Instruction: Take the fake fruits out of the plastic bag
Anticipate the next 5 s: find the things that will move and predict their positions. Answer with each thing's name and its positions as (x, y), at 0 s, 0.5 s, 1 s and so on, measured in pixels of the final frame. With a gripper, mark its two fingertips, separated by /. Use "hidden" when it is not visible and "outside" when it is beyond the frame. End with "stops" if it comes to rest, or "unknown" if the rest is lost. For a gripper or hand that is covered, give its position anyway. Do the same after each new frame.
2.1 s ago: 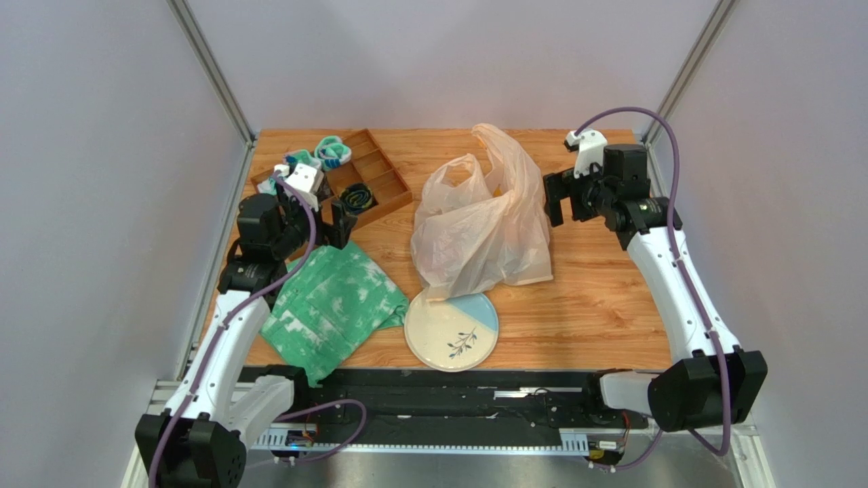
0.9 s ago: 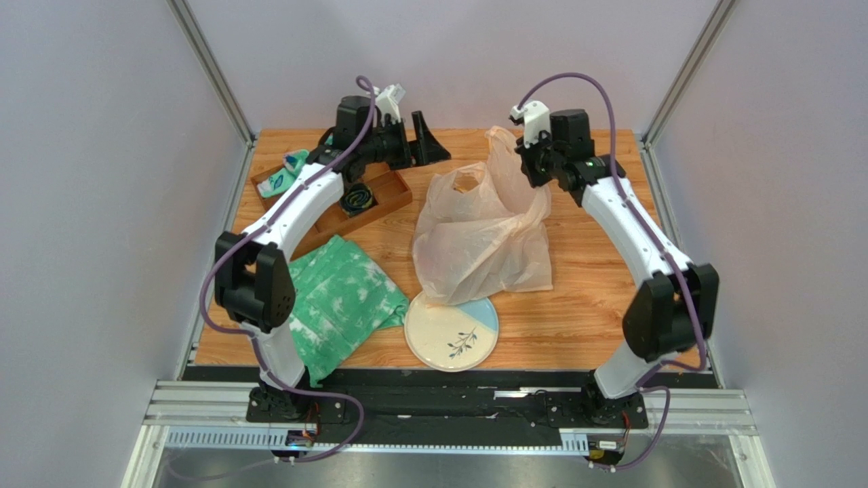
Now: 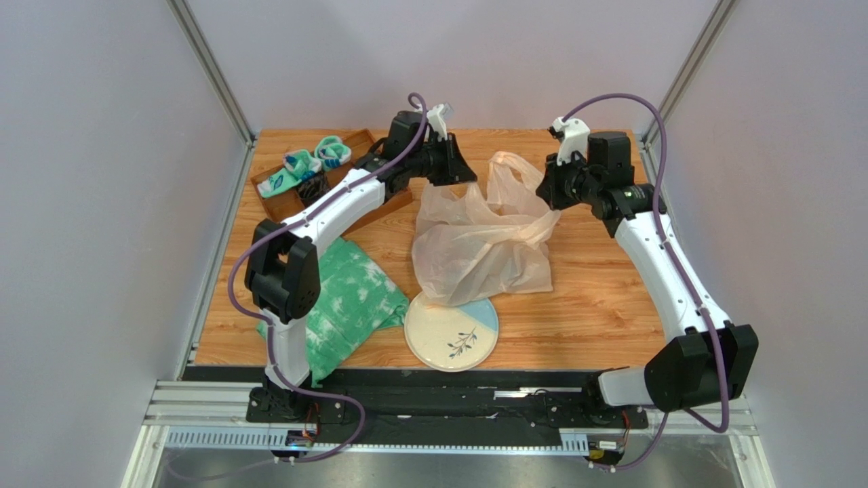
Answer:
translucent plastic bag: (483, 236) (522, 170) (555, 154) (553, 207) (552, 212) (543, 217) (545, 216) (544, 221) (532, 221) stops
red lychee bunch: hidden hidden (534, 149) (528, 201) (524, 203) (511, 209) (514, 211) (510, 210) (506, 208) (505, 211) hidden
dark round fruit: hidden hidden hidden (543, 220) (538, 220) (531, 225) (526, 233) (528, 230) hidden hidden hidden
robot's left gripper: (475, 178)/(476, 177) (480, 90)/(480, 90) (485, 146)/(485, 146) (487, 197)/(487, 197) (481, 206)/(481, 206) (462, 212)/(462, 212) (460, 221)/(460, 221) (465, 199)/(465, 199) (461, 205)/(461, 205) (466, 196)/(466, 196) (476, 144)/(476, 144)
robot's right gripper: (537, 192)/(537, 192) (598, 97)/(598, 97) (618, 184)/(618, 184) (566, 187)/(595, 180) (534, 223)/(535, 223) (583, 218)/(589, 218) (554, 217)/(569, 214) (515, 204)/(534, 197) (502, 204)/(523, 197) (517, 211)/(528, 206) (522, 238)/(533, 233)

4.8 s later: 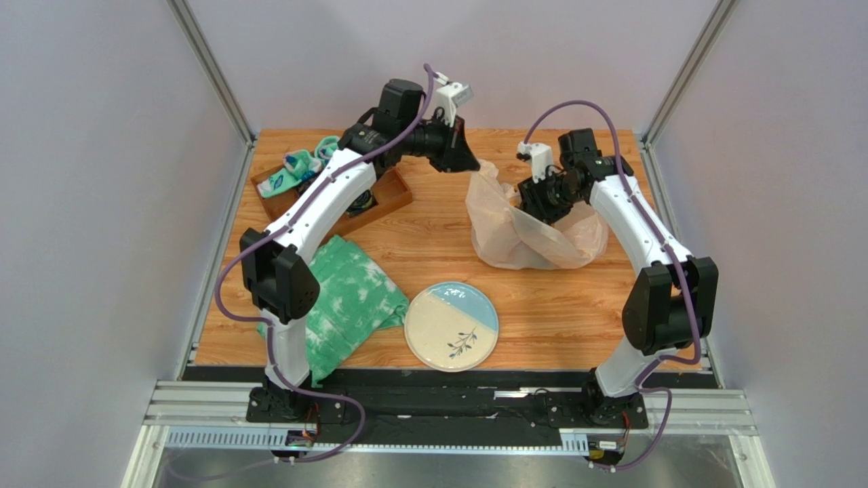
red lychee bunch: hidden (514, 209) (523, 211) (527, 178) (489, 266) (469, 300) (465, 300) (458, 304) (449, 313) (444, 322) (441, 327)
robot's left gripper: (478, 165)/(478, 165) (464, 146)/(464, 146) (456, 156)/(464, 160) (407, 146)/(424, 165) (349, 170)/(370, 186) (338, 188)/(358, 200) (337, 193)/(356, 204) (339, 196)/(357, 207) stops
robot's right gripper: (524, 226)/(535, 220) (518, 238)/(528, 233) (532, 188)/(544, 178) (533, 140)/(547, 128) (505, 240)/(513, 223) (478, 272)/(485, 258) (466, 282)/(474, 269) (451, 293)/(457, 278) (432, 310)/(437, 296) (424, 335)/(430, 303) (449, 332)/(453, 303)

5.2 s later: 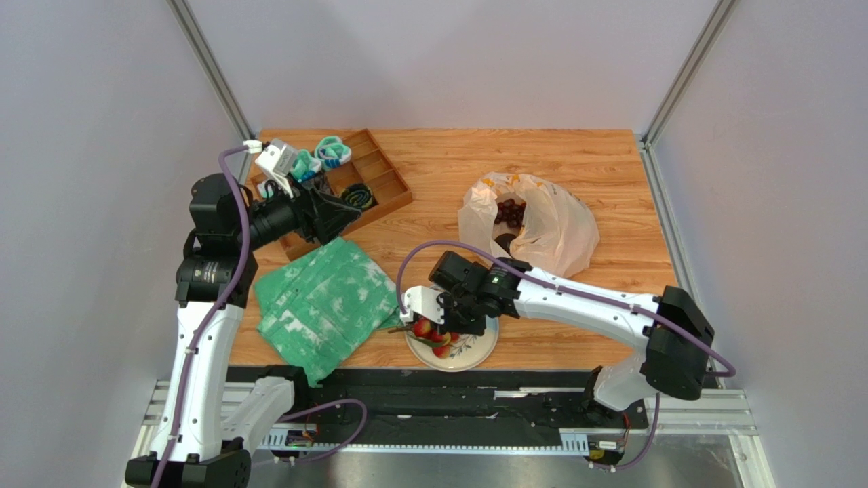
robot's left gripper: (342, 200)/(358, 210) (342, 202)/(359, 211) (343, 204)/(360, 213) (382, 186)/(400, 202) (457, 185)/(474, 206) (477, 191)/(477, 191) (479, 227)/(479, 227) (475, 236)/(475, 236) stops
robot's right gripper: (460, 333)/(460, 331) (468, 329)/(468, 329) (470, 322)/(470, 313) (512, 298)/(517, 270) (527, 263)/(544, 238) (545, 248)/(546, 246) (592, 270)/(602, 262) (534, 233)/(538, 228) (510, 258)/(522, 239) (555, 273)/(572, 252) (555, 283)/(568, 266)

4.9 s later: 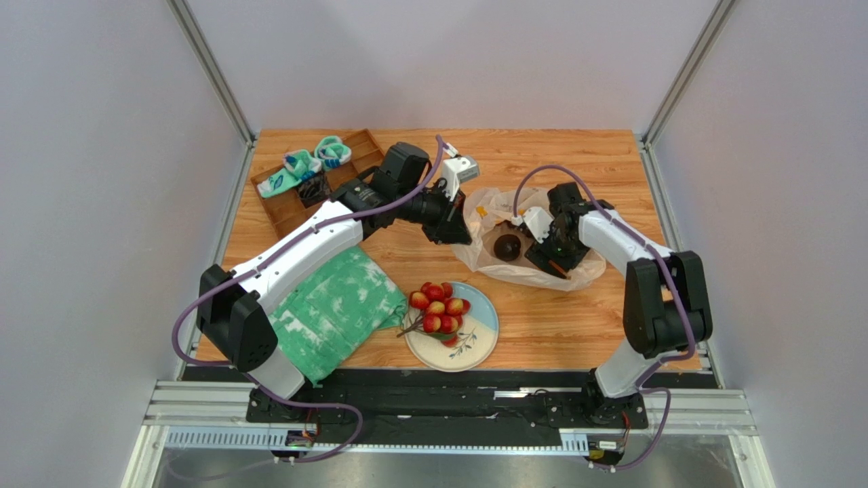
orange: (555, 262) (541, 255) (533, 254) (530, 253) (537, 251) (543, 234) (515, 259) (483, 291) (486, 301) stops
robot's left gripper: (471, 241)/(471, 241) (471, 241)/(471, 241) (473, 237)/(473, 237) (472, 237)/(472, 237) (472, 237)/(472, 237) (475, 235)/(475, 235) (457, 188)/(479, 209) (403, 159)/(430, 181) (376, 183)/(403, 203) stops
robot's right gripper: (556, 282)/(573, 261) (551, 265)/(556, 259) (546, 245)/(551, 241) (526, 255)/(548, 238) (522, 257)/(544, 240) (527, 231)/(548, 213) (502, 266)/(513, 240) (473, 301)/(474, 278) (476, 312)/(477, 290) (472, 314)/(475, 292) (465, 314)/(471, 286)

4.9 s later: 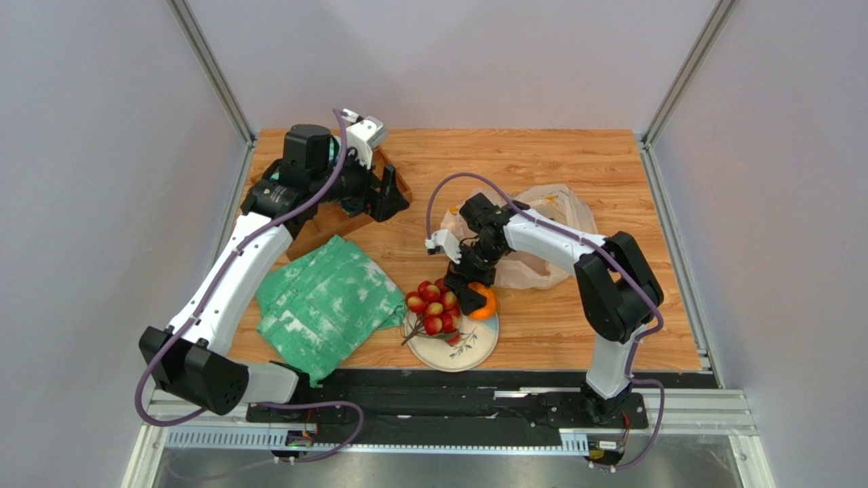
translucent plastic bag: (521, 237) (517, 240) (517, 241) (516, 238) (520, 204) (522, 245) (522, 240) (520, 240) (521, 232) (520, 226) (519, 223)
yellow banana: hidden hidden hidden (549, 230) (537, 203) hidden (542, 251) (542, 253) hidden hidden hidden
dark purple grape bunch: hidden (522, 225) (525, 226) (528, 225) (519, 217) (515, 243) (523, 245) (522, 243) (508, 222) stops
dark round fruit: hidden (502, 241) (502, 241) (502, 238) (499, 213) (487, 237) (491, 237) (491, 237) (491, 235) hidden hidden
robot's left gripper: (382, 185)/(408, 203) (392, 181)/(416, 197) (445, 215)/(465, 234) (460, 224)/(460, 224) (481, 153)/(481, 153) (469, 235)/(469, 235) (474, 224)/(474, 224) (475, 210)/(475, 210) stops
robot's right gripper: (465, 313)/(471, 286) (493, 296)/(499, 261) (529, 251)/(552, 225) (556, 217)/(578, 197) (571, 134)/(571, 134) (570, 276)/(585, 263) (522, 227)/(535, 209) (516, 256)/(523, 246) (529, 227)/(545, 214) (529, 214)/(535, 210) (535, 186)/(539, 183)

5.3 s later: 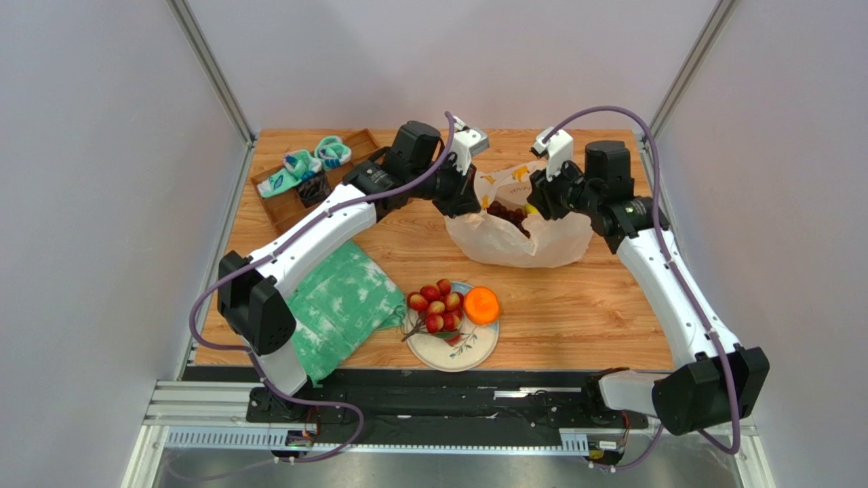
yellow banana: (534, 211) (537, 248) (534, 235) (535, 232) (536, 218) (535, 210) (537, 210) (535, 208) (526, 185) (556, 168) (599, 146)
dark purple grape bunch: (509, 216) (513, 231) (511, 226) (511, 226) (513, 221) (514, 218) (518, 222) (522, 229) hidden (487, 233) hidden
robot's left gripper: (481, 209)/(481, 209) (483, 211)/(483, 211) (479, 220)/(479, 220) (479, 220)/(479, 220) (481, 223)/(481, 223) (482, 223)/(482, 223) (486, 206)/(486, 206) (472, 166)/(487, 185) (436, 147)/(451, 171) (398, 166)/(413, 190) (349, 171)/(368, 193)
robot's right gripper: (529, 198)/(539, 191) (556, 297)/(577, 280) (524, 241)/(541, 226) (527, 238)/(537, 231) (536, 235)/(553, 224) (536, 212)/(546, 207) (537, 225)/(547, 219) (528, 210)/(536, 200) (497, 181)/(504, 173) (545, 166)/(556, 158) (595, 139)/(609, 132)

